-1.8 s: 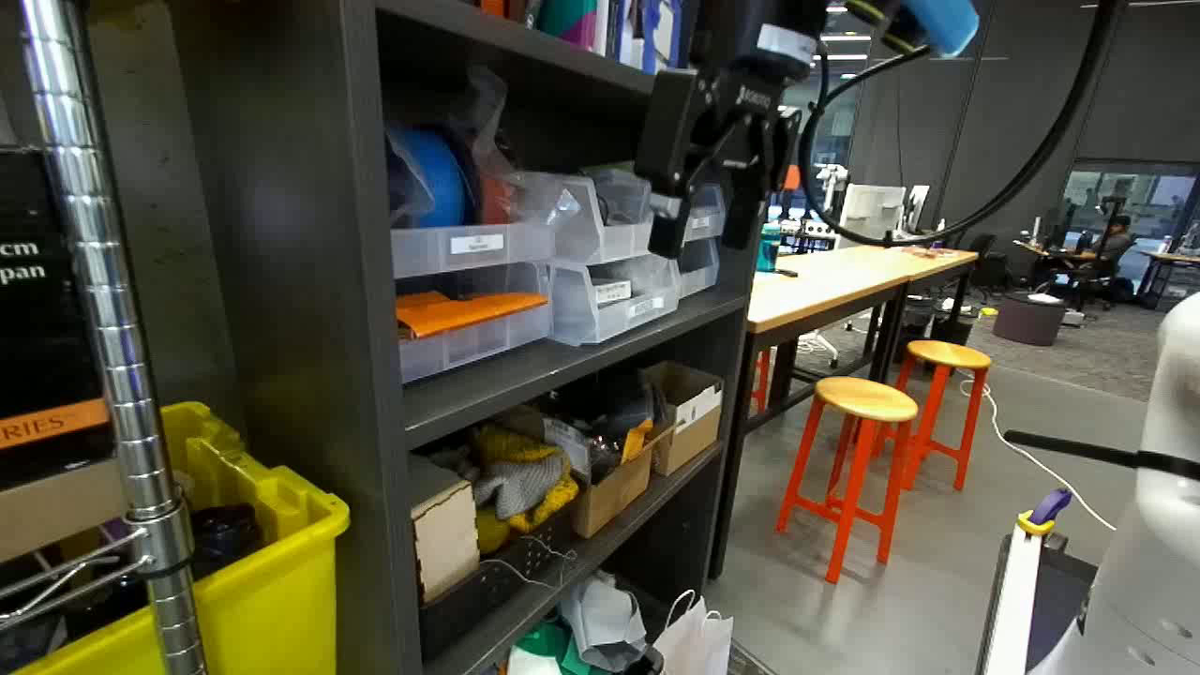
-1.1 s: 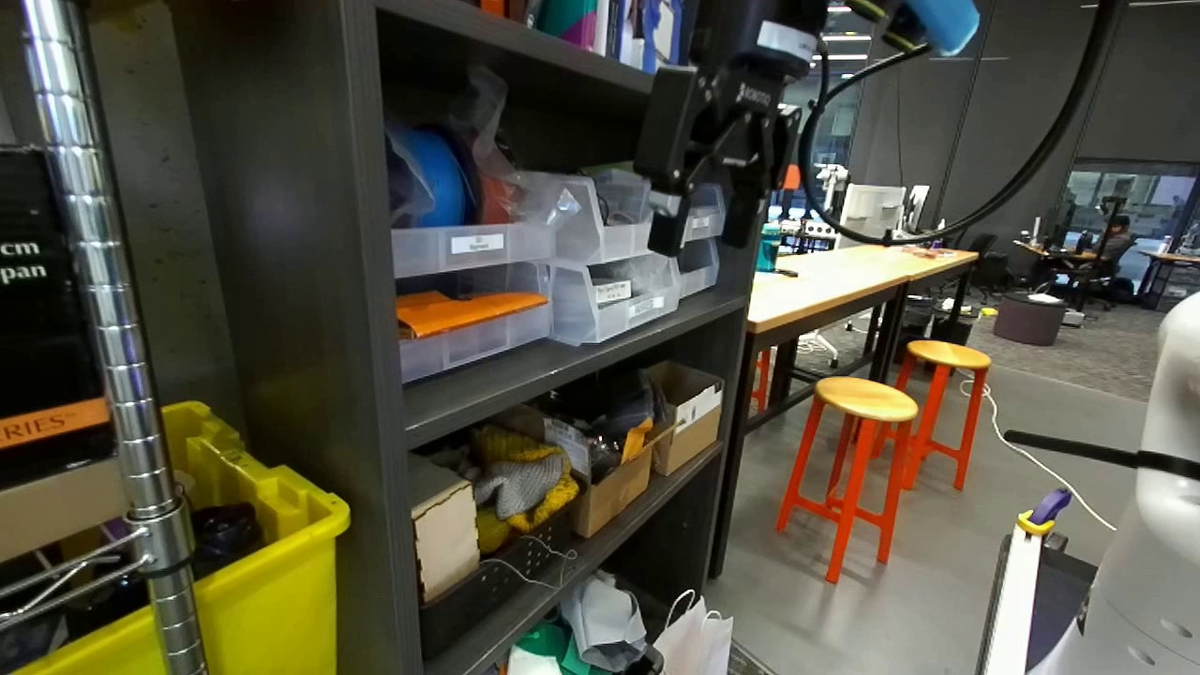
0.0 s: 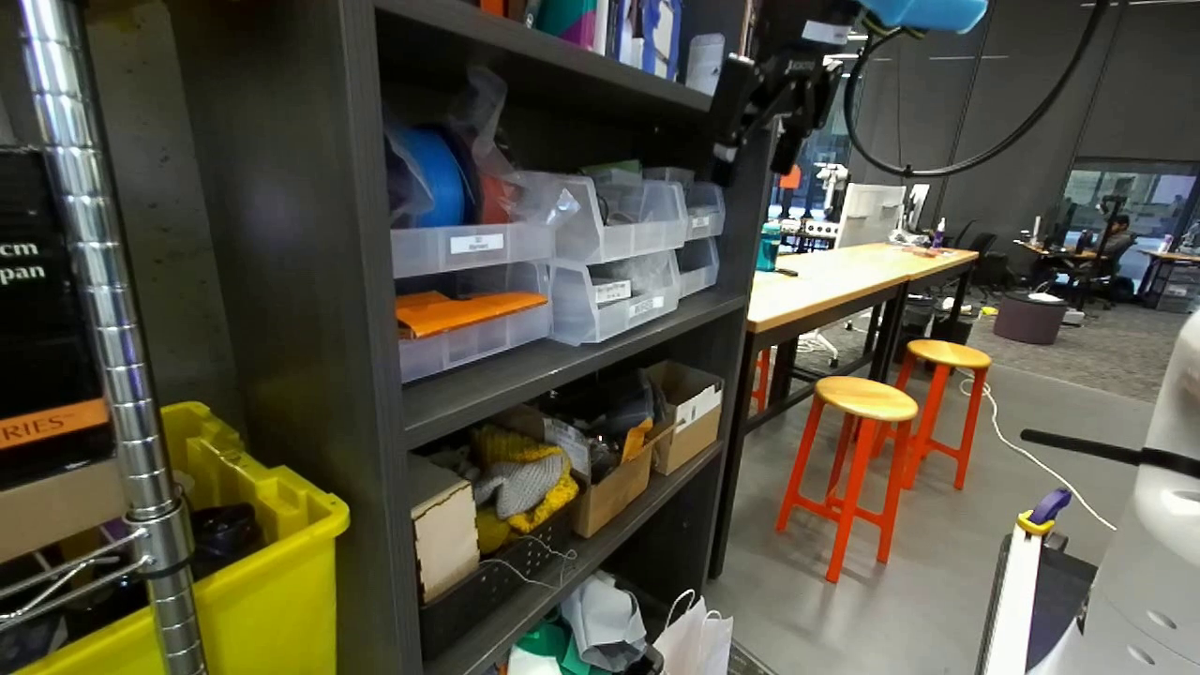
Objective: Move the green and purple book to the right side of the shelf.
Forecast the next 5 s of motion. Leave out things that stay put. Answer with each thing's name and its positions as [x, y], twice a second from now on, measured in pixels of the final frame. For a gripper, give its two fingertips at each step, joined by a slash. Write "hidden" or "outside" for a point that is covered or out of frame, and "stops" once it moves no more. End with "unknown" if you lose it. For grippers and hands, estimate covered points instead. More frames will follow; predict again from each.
black robot gripper: [720, 186]/[780, 173] [710, 122]/[766, 115] [696, 61]/[751, 58] [676, 30]/[731, 30] outside outside outside outside outside outside outside

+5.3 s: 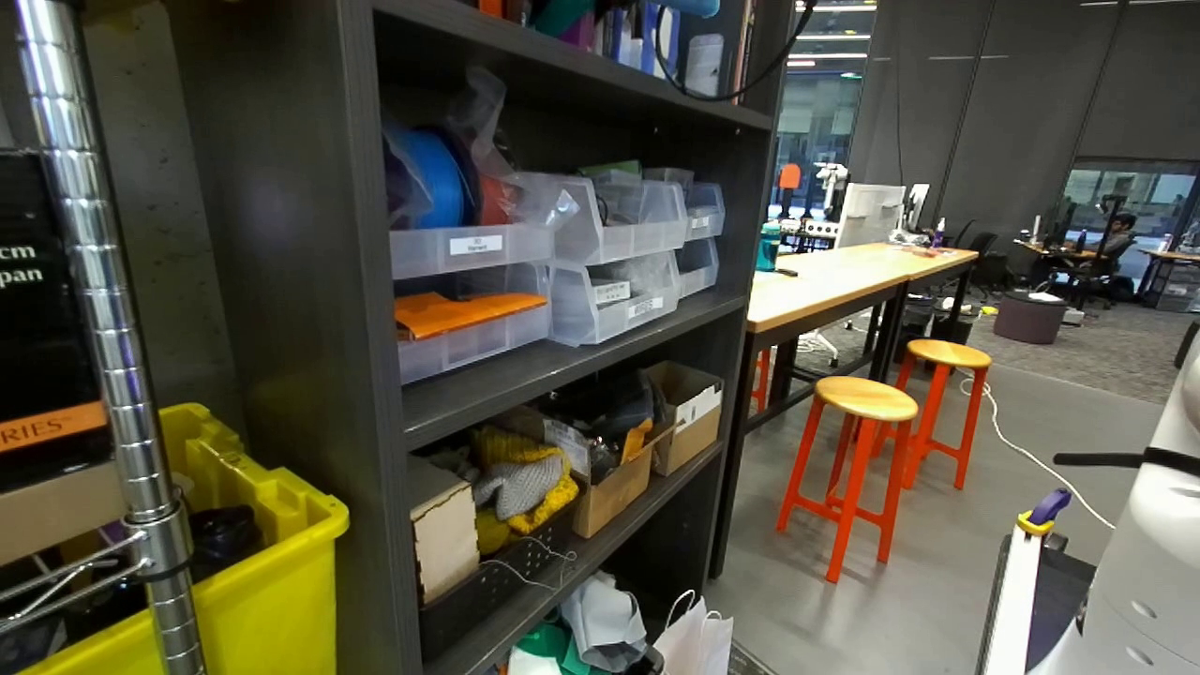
green and purple book: [564, 13] [558, 13] [552, 13] [553, 12] [564, 10] [583, 9] [601, 7] [618, 7] [628, 7] [638, 7] [648, 17]
white book: [598, 22] [593, 22] [590, 22] [592, 22] [594, 22] hidden hidden [553, 13] [558, 13] stops
black robot gripper: outside outside outside outside outside outside [615, 12]/[637, 12] [633, 17]/[655, 17] [645, 20]/[666, 20] [657, 24]/[677, 24] [669, 37]/[687, 37]

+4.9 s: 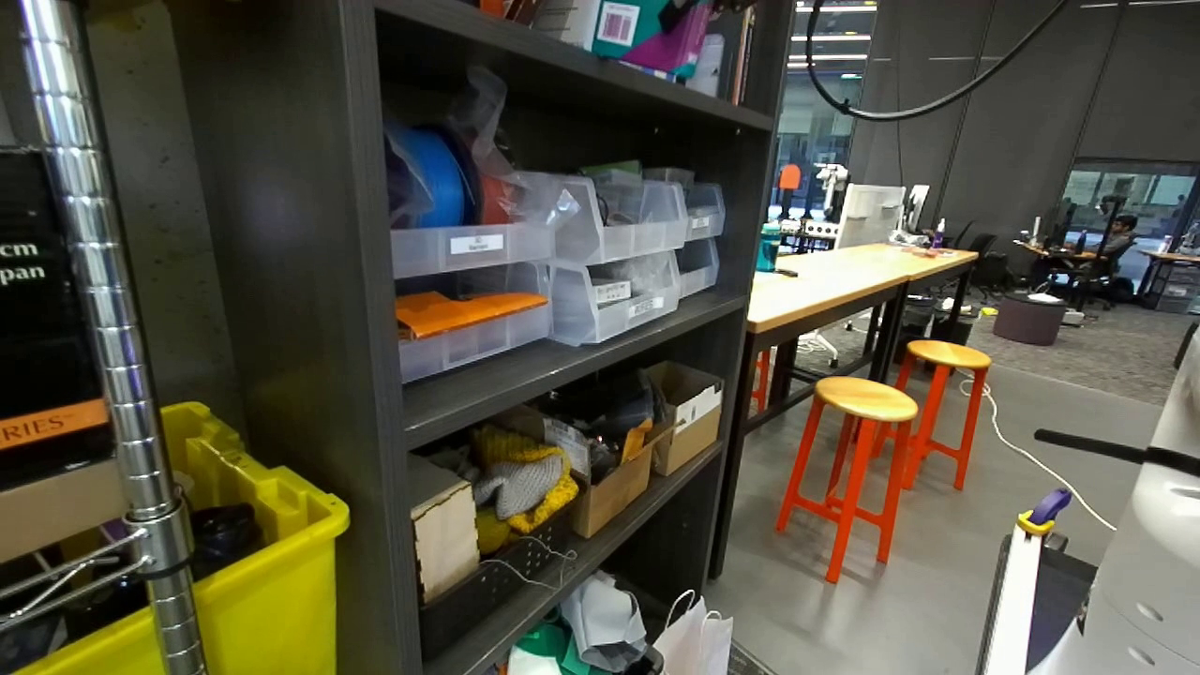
green and purple book: [645, 7] [657, 42] [669, 77] [712, 122] [761, 172] [802, 200] [823, 194] [835, 191] [843, 175] [853, 150] [862, 125]
black robot gripper: [666, 26]/[684, 26] [677, 67]/[695, 66] [688, 107]/[705, 105] [719, 130]/[737, 128] [751, 144]/[771, 141] [784, 150]/[803, 146] [806, 146]/[824, 142] [820, 145]/[839, 141] [833, 131]/[852, 129] [845, 106]/[864, 105] [856, 83]/[875, 81]

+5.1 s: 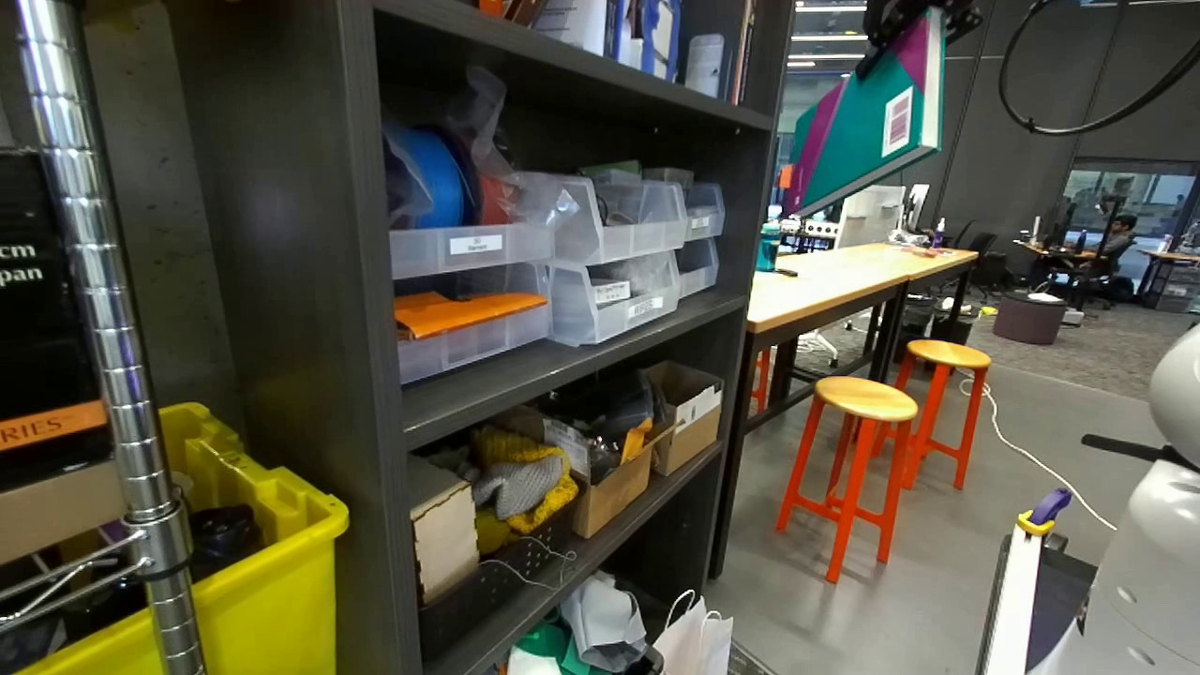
green and purple book: [864, 118] [864, 103] [868, 90] [864, 75] [841, 54] [821, 26] [834, 10] [829, 6] [806, 6] [783, 7] [760, 9]
black robot gripper: [859, 77]/[877, 75] [857, 63]/[876, 61] [860, 52]/[878, 50] [855, 39]/[873, 37] [831, 20]/[850, 18] outside outside outside outside outside outside

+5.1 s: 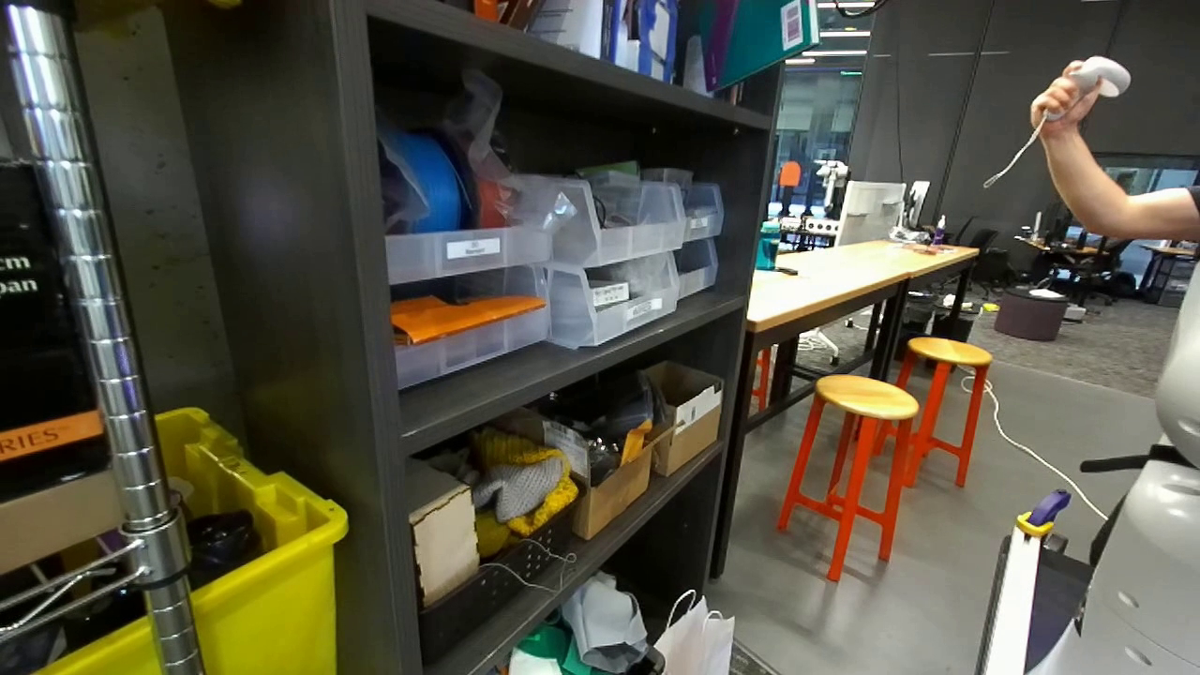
green and purple book: [754, 9] [737, 12] [720, 15] [710, 16] [710, 17] [710, 23] [709, 32] [709, 41] stops

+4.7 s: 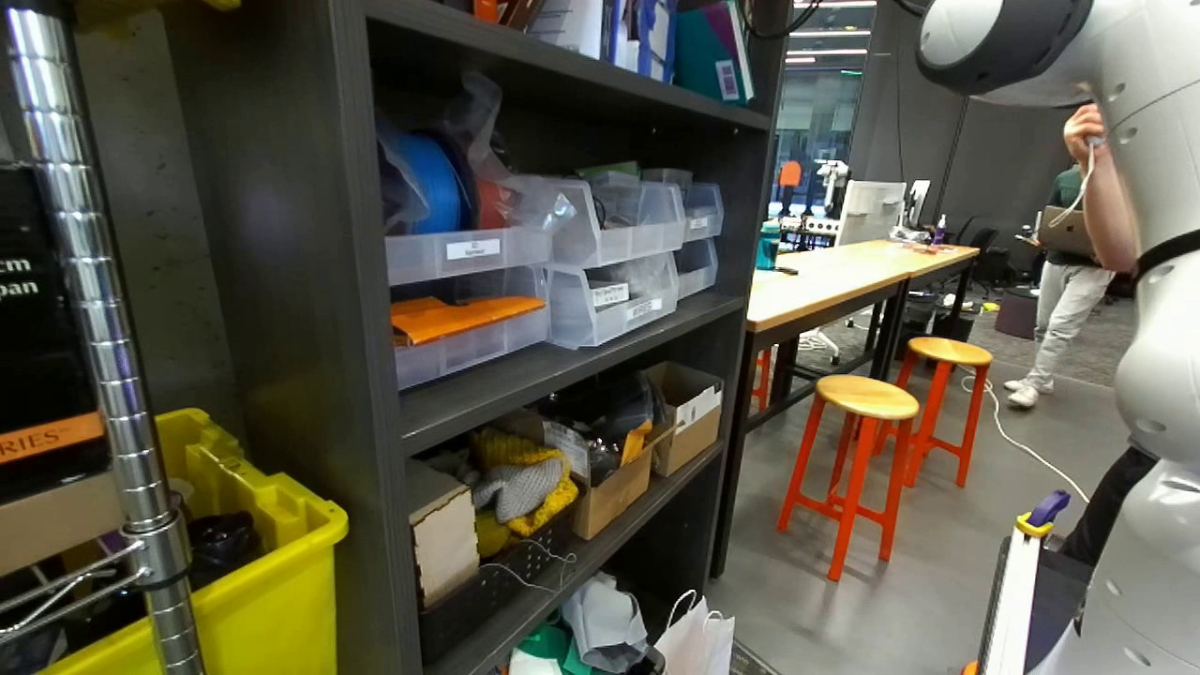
green and purple book: [709, 43] [711, 51] [724, 84] stops

